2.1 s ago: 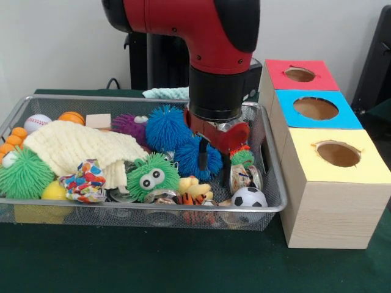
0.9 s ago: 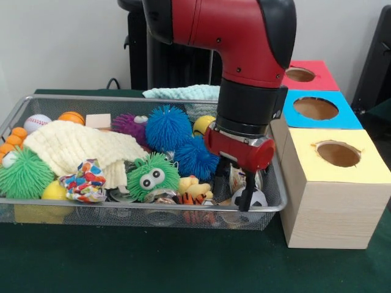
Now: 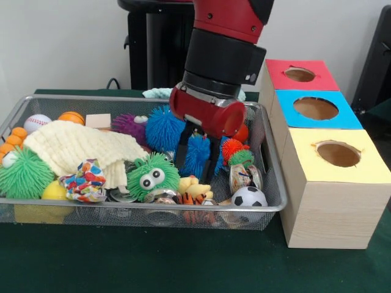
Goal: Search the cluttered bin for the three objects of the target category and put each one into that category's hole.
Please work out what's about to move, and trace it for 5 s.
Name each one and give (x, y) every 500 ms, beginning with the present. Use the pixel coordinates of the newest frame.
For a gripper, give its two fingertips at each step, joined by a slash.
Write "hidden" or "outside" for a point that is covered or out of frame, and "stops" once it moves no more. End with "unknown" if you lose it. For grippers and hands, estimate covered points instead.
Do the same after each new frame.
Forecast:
orange plush tiger: (197, 209) (197, 209) (196, 210) (196, 211) (199, 211) (200, 213) (202, 214) (220, 193) (238, 131) (250, 51) (252, 7)
small soccer ball: (249, 204) (249, 204) (249, 204) (249, 204) (249, 204) (249, 204) (249, 204) (251, 203) (243, 202) (229, 202) (229, 202)
gripper: (197, 178)/(177, 166) (192, 189)/(174, 177) (190, 198)/(174, 185) (188, 201)/(174, 188) (193, 204)/(181, 190) (193, 204)/(193, 204) (193, 206)/(193, 206) (209, 187)/(209, 187) (237, 119)/(237, 119) (238, 43)/(238, 43) outside

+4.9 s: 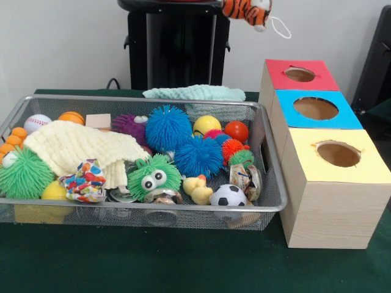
orange plush tiger: (247, 8) (272, 1) (266, 2) (252, 16) (242, 30) (247, 40) (278, 45) (291, 63) (285, 81) (285, 83) (294, 81)
gripper: outside outside outside outside (230, 15)/(230, 15) (237, 25)/(237, 25) (279, 26)/(279, 26) (286, 48)/(286, 48) (269, 78)/(269, 78) (273, 76)/(273, 76) (286, 67)/(286, 67)

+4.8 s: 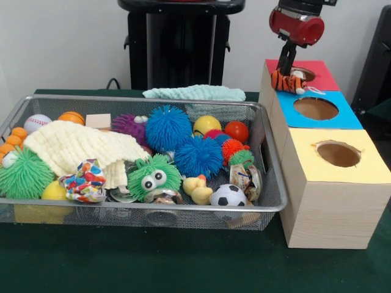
orange plush tiger: (288, 82) (304, 80) (304, 72) (301, 71) (300, 68) (296, 54) (286, 48) (282, 46) (286, 47) (298, 46) (315, 45)
gripper: (278, 72)/(278, 72) (294, 67)/(294, 67) (293, 68)/(293, 68) (290, 68)/(290, 68) (291, 61)/(291, 61) (287, 36)/(287, 36) (278, 25)/(278, 25) (276, 31)/(276, 31) (284, 35)/(284, 35) (291, 33)/(291, 33) (307, 29)/(307, 29)

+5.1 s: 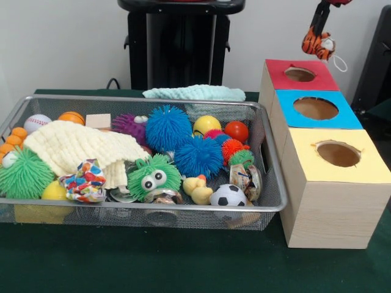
orange plush tiger: (318, 45) (324, 50) (312, 54) (303, 55) (288, 59) (279, 65) (283, 68) (286, 68) (290, 69) (296, 69) (301, 70)
gripper: (311, 29)/(311, 29) (316, 34)/(316, 34) (305, 37)/(305, 37) (297, 38)/(297, 38) (280, 42)/(280, 42) (275, 48)/(275, 48) (278, 52)/(278, 52) (282, 55)/(282, 55) (285, 55)/(285, 55) (291, 57)/(291, 57) (297, 60)/(297, 60)

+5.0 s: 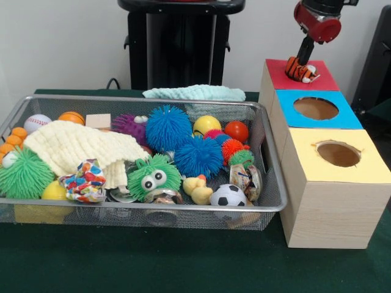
gripper: (297, 60)/(297, 60) (302, 66)/(293, 56) (295, 58)/(286, 48) (289, 17)/(281, 6) (294, 14)/(285, 5) (299, 25)/(289, 20) (304, 36)/(303, 35) (309, 39)/(309, 39) (304, 43)/(304, 43) (286, 55)/(286, 55) (275, 60)/(275, 60)

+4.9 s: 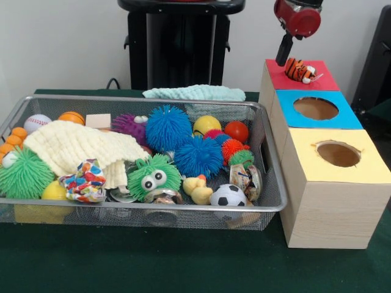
gripper: (276, 60)/(276, 60) (277, 60)/(277, 60) (288, 57)/(288, 57) (290, 62)/(290, 62) (291, 68)/(291, 68) (289, 83)/(289, 83) (288, 61)/(288, 61) outside outside outside outside

